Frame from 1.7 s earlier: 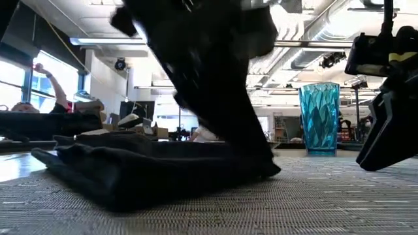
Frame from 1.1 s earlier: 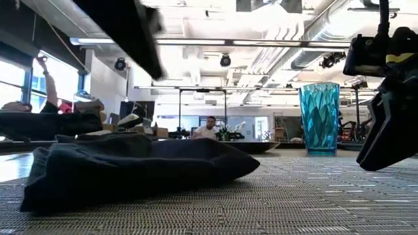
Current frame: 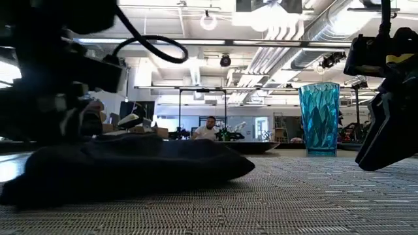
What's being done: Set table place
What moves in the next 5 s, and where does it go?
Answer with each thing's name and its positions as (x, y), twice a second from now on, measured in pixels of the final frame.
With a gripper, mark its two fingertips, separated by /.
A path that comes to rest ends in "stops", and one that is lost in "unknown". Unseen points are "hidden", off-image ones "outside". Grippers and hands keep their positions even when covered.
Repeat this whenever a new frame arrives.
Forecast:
dark folded cloth napkin: (124, 170) (117, 168) (110, 167) (103, 166) (103, 166) (103, 166) (102, 166) (100, 166) (97, 166) (91, 166) (90, 166)
left gripper: (42, 160)/(72, 153) (99, 163)/(120, 156) (156, 166)/(169, 158) (212, 168)/(217, 161) (209, 131)/(214, 127) (165, 108)/(172, 102) (205, 147)/(210, 142) (215, 141)/(221, 137) (222, 148)/(227, 142) (214, 115)/(219, 110) (151, 121)/(158, 118)
right gripper: (366, 170)/(357, 162) (365, 169)/(355, 162) (363, 169)/(354, 161) (361, 169)/(353, 161) (361, 169)/(353, 161) (361, 169)/(353, 161) (361, 169)/(353, 161) (361, 169)/(353, 161) (362, 169)/(353, 161) (362, 169)/(354, 161) (389, 148)/(382, 143)

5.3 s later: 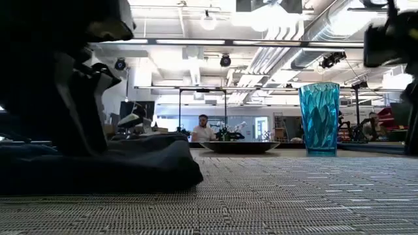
dark folded cloth napkin: (90, 166) (73, 163) stops
metal fork: hidden hidden hidden hidden hidden (410, 70) (333, 48) (228, 46) (170, 63) (132, 119) (110, 152)
gray woven placemat: (223, 191) (212, 189) (210, 190) stops
left gripper: (93, 160)/(104, 157) (41, 163)/(60, 161) (89, 111)/(99, 107) (113, 88)/(119, 83) (121, 84)/(127, 79) (121, 83)/(127, 78) (103, 46)/(108, 41) (74, 29)/(81, 24) (78, 23)/(84, 18) (78, 23)/(84, 18) (79, 29)/(85, 25)
right gripper: (415, 155)/(406, 150) (375, 168)/(361, 159) outside outside outside (417, 73)/(417, 67) (328, 52)/(326, 46) (225, 52)/(221, 46) (174, 89)/(169, 81) (136, 132)/(131, 126) (147, 149)/(142, 145)

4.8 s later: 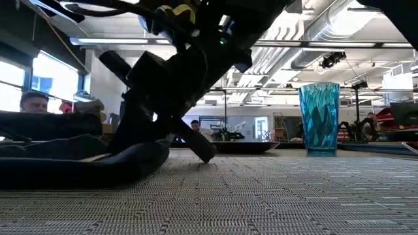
metal table knife: hidden hidden hidden hidden hidden hidden hidden (400, 157) (398, 157) (393, 155) (385, 157)
left gripper: (78, 23)/(84, 18) (81, 39)/(86, 35) (83, 56)/(88, 51) (85, 77)/(90, 72) (86, 93)/(92, 89) (88, 93)/(94, 89) (88, 93)/(93, 89) (84, 92)/(89, 87) stops
right gripper: (114, 157)/(108, 152) (197, 137)/(191, 134) (281, 117)/(274, 116) (366, 117)/(359, 114) (417, 140)/(414, 135) (417, 150)/(417, 146) (417, 157)/(417, 153) (417, 157)/(417, 155) (417, 157)/(417, 154) (416, 155)/(411, 153) (409, 157)/(402, 155)

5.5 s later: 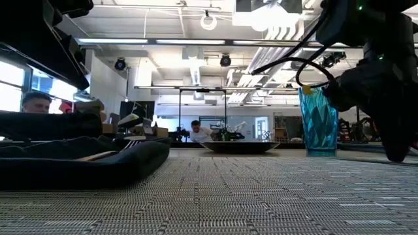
metal table knife: (377, 161) (369, 161) (368, 161) (368, 161) (368, 161) (368, 161) (368, 161) (365, 161) (362, 161) (361, 161) (364, 163)
left gripper: (83, 90)/(89, 86) (86, 89)/(91, 85) (90, 86)/(96, 81) (90, 86)/(96, 81) (91, 86)/(97, 81) (92, 86)/(98, 81) (93, 86)/(98, 81) (94, 86)/(99, 81) (95, 86)/(101, 81) (95, 86)/(101, 81) (102, 70)/(108, 65)
right gripper: (398, 162)/(391, 160) (366, 158)/(356, 153) (330, 145)/(322, 137) (374, 118)/(366, 106) (383, 130)/(372, 118) (389, 144)/(379, 136) (395, 159)/(387, 154) (391, 164)/(384, 160) (385, 166)/(377, 162) (383, 165)/(377, 162) (403, 144)/(400, 139)

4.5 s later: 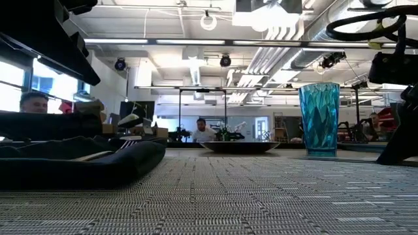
dark folded cloth napkin: (69, 163) (74, 163) (78, 163) (78, 163) (77, 163) (72, 163) (69, 163) (69, 163) (69, 163) (71, 162) (74, 162)
metal fork: (104, 152) (111, 152) (116, 152) (116, 152) (113, 152) (103, 153) (99, 153) (99, 153) (99, 153) (101, 152) (105, 152)
metal table knife: (361, 161) (364, 163) (367, 164) (367, 164) (367, 164) (365, 167) (364, 168) (364, 168) (364, 168) (368, 168) (375, 167)
gray woven placemat: (204, 191) (210, 191) (214, 191) (214, 191) (213, 191) (208, 191) stops
left gripper: (95, 86)/(101, 81) (102, 70)/(108, 65) (123, 68)/(129, 63) (190, 117)/(196, 110) (221, 151)/(227, 146) (224, 145)/(233, 139) (230, 139)/(239, 133) (239, 134)/(246, 126) (235, 173)/(241, 166) stops
right gripper: (383, 165)/(377, 162) (403, 144)/(400, 139) (417, 133)/(417, 127) (417, 160)/(415, 156) (415, 166)/(406, 162) (417, 152)/(415, 147) (404, 137)/(402, 131) (381, 119)/(376, 114) (331, 151)/(323, 146) (330, 166)/(322, 161) (341, 165)/(333, 161)

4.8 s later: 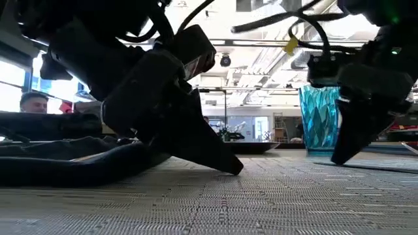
metal table knife: (372, 168) (379, 167) (386, 166) (391, 166) (391, 165) (389, 165) stops
right gripper: (340, 165)/(332, 161) (343, 165)/(335, 161) (346, 165)/(339, 161) (362, 164)/(356, 159) (397, 161)/(395, 156) (417, 162)/(417, 157) (417, 167)/(417, 162) (417, 151)/(417, 145) (369, 152)/(364, 147) (360, 161)/(352, 157) (364, 164)/(357, 161)

